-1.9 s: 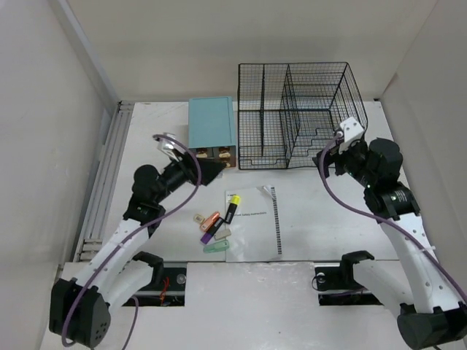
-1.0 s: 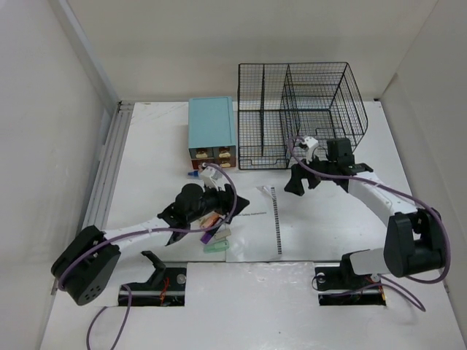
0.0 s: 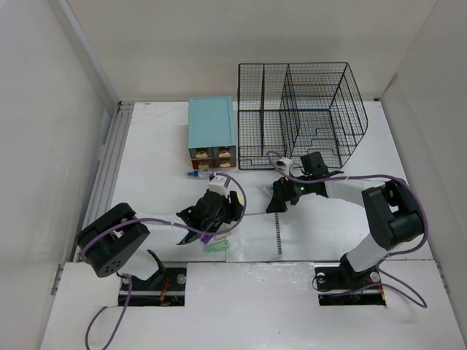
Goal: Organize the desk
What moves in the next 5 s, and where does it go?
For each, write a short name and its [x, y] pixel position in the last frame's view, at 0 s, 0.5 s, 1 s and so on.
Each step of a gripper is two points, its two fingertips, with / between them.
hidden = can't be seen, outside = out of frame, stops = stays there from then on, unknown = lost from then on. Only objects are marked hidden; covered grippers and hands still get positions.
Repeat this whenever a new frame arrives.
white instruction booklet: [253, 224] [252, 224] [258, 219] [259, 187] [261, 143] [270, 104] [275, 89] [286, 73] [280, 82] [276, 96] [276, 103]
robot's left gripper: [230, 204]/[242, 206] [237, 202]/[248, 204] [238, 198]/[255, 201] [226, 196]/[247, 197] [220, 183]/[241, 184] [216, 186]/[237, 187] stops
robot's right gripper: [266, 211]/[275, 202] [261, 212]/[264, 209] [264, 201]/[264, 201] [262, 168]/[262, 167] [267, 137]/[268, 137] [284, 86]/[285, 86] [291, 81]/[291, 81] [295, 63]/[296, 63] [285, 75]/[286, 75] [280, 85]/[280, 85] [281, 98]/[281, 98]

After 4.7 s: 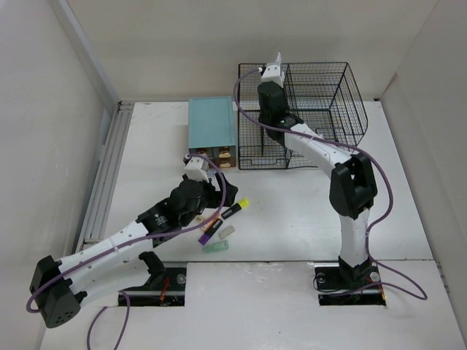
white instruction booklet: [276, 100] [277, 105] [274, 110] stops
robot's left gripper: [214, 187]/[235, 187] [215, 188]/[236, 188] [214, 184]/[235, 182] [214, 175]/[232, 172] [199, 168]/[212, 160] [194, 164]/[205, 155] [196, 162]/[206, 154] [195, 161]/[206, 153] [167, 160]/[179, 150] [164, 172]/[176, 161] [158, 176]/[168, 163]
robot's right gripper: [281, 93]/[281, 93] [278, 102]/[282, 101] [268, 103]/[292, 97] [281, 102]/[283, 100] [275, 140]/[279, 133] [273, 143]/[277, 138] [273, 145]/[276, 139] [271, 150]/[275, 142] [236, 194]/[235, 176] [218, 183]/[218, 169] [211, 179]/[212, 166]

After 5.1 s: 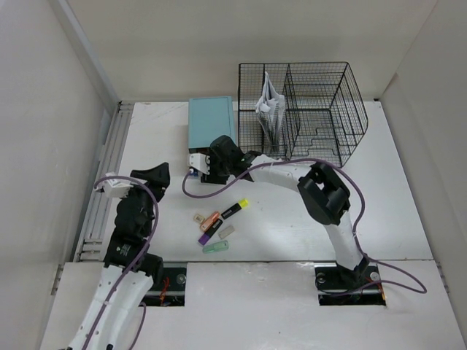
clear bottle with blue cap: [206, 174] [206, 174] [205, 177] [204, 183] [220, 174] [240, 143] [250, 126] [250, 129] [250, 130] [246, 134] [230, 140]
small transparent drawer with gold handle: [201, 149] [201, 149] [201, 149] [201, 149] [201, 149] [201, 149] [201, 149] [201, 149] [201, 154] [201, 162] [201, 166]
robot's left gripper: [156, 176]/[165, 163] [151, 178]/[159, 165] [151, 178]/[159, 165] [152, 178]/[159, 165] [162, 176]/[168, 165] [192, 166]/[196, 162] [198, 159]/[205, 153] [199, 157]/[204, 152] [200, 159]/[204, 154] [199, 178]/[203, 174] [195, 189]/[207, 177]
robot's right gripper: [211, 179]/[211, 167] [211, 180]/[211, 168] [213, 184]/[212, 175] [212, 188]/[212, 181] [222, 172]/[223, 164] [254, 129]/[258, 120] [256, 137]/[260, 128] [257, 139]/[260, 131] [257, 139]/[261, 131] [253, 143]/[256, 135] [239, 154]/[242, 147]

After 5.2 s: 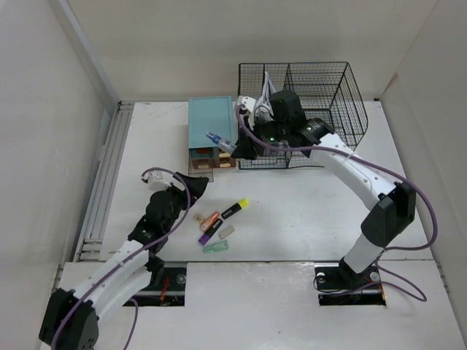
clear bottle with blue cap: [222, 143] [211, 144] [206, 142] [215, 158] [208, 169] [202, 168] [198, 163] [194, 157] [196, 159] stops
robot's left gripper: [194, 189]/[206, 178] [169, 178]/[179, 169] [161, 185]/[172, 174] [157, 185]/[169, 174] [155, 186]/[166, 176] [154, 187]/[165, 176] [154, 189]/[166, 178] stops
robot's right gripper: [231, 155]/[233, 148] [207, 164]/[210, 163] [202, 150]/[209, 148] [217, 167]/[224, 164] [211, 178]/[218, 174] [195, 171]/[200, 166] [193, 157]/[197, 151] [198, 162]/[201, 156] [197, 166]/[200, 159] [194, 160]/[199, 149] [194, 147]/[194, 147]

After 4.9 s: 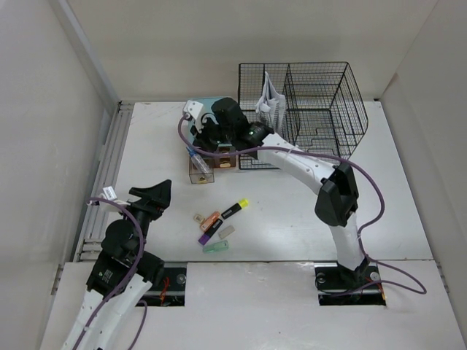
small transparent drawer with gold handle: [201, 168] [201, 168] [201, 170] [202, 174] [203, 175] [203, 175] [203, 175] hidden hidden hidden [201, 149]
robot's left gripper: [156, 191]/[168, 180] [156, 191]/[167, 181] [156, 191]/[167, 181] [156, 191]/[167, 181] [156, 191]/[167, 181] [155, 192]/[167, 182] [155, 193]/[166, 182] [155, 193]/[167, 182] [155, 193]/[167, 182] [156, 192]/[167, 182] [187, 184]/[192, 180]
robot's right gripper: [193, 144]/[193, 144] [202, 165]/[202, 165] [204, 176]/[204, 176] [204, 183]/[204, 183] [206, 176]/[206, 175] [198, 173]/[198, 173] [208, 199]/[208, 199] [199, 185]/[199, 185] [200, 169]/[200, 169] [203, 164]/[203, 164] [241, 115]/[244, 111]

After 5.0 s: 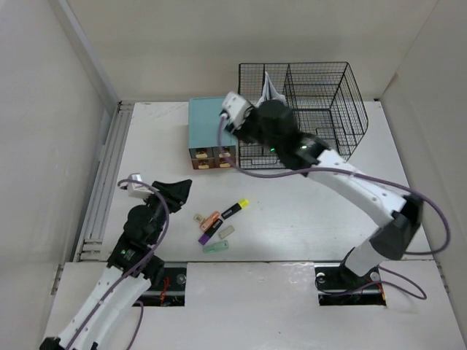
small transparent drawer with gold handle: [224, 148] [224, 148] [224, 148] [224, 148] [224, 152] [224, 160] stops
robot's left gripper: [184, 184]/[188, 180] [216, 176]/[226, 167] [224, 165]/[233, 157] [222, 154]/[230, 148] [223, 155]/[228, 151] [223, 172]/[228, 168] [217, 178]/[227, 171] [159, 175]/[169, 169] [161, 189]/[174, 181] [159, 191]/[172, 183] [159, 192]/[171, 184]
robot's right gripper: [234, 125]/[241, 114] [258, 128]/[265, 116] [257, 132]/[263, 120] [257, 135]/[262, 123] [256, 135]/[262, 124] [254, 139]/[260, 126] [255, 160]/[256, 142] [237, 209]/[230, 198] [234, 215]/[229, 204] [230, 222]/[224, 212] [228, 221]/[223, 213]

